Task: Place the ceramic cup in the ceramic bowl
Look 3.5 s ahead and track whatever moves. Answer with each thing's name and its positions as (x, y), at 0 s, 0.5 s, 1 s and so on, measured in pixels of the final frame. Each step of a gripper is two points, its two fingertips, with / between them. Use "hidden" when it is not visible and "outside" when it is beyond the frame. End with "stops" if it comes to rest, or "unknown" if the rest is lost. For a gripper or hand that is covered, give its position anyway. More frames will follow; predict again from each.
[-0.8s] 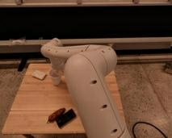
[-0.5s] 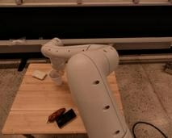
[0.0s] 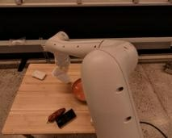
white ceramic cup: (61, 75) (66, 75) (76, 78) (83, 80) (83, 83) (84, 86) (81, 87) (81, 89)
robot's right gripper: (63, 72)/(66, 71) (69, 72)/(72, 72) (79, 74)/(83, 75) (87, 78)/(91, 78) (81, 78)/(95, 80) (77, 77)/(99, 79) stops

